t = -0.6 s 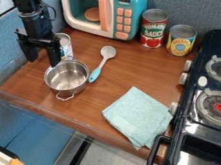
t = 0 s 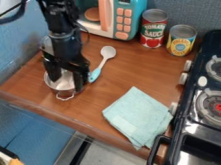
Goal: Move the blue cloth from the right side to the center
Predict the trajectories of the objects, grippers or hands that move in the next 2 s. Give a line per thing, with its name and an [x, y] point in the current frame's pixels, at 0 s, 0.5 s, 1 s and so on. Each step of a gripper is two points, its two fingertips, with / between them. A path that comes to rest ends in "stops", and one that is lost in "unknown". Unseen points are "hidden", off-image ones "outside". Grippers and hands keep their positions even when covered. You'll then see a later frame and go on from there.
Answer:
light blue cloth: [138, 117] [138, 117] [138, 110] [138, 90] [140, 69]
black robot gripper: [55, 81]/[79, 91] [88, 103]/[113, 115] [110, 109]/[135, 121] [115, 90]/[139, 98] [120, 72]/[142, 77]

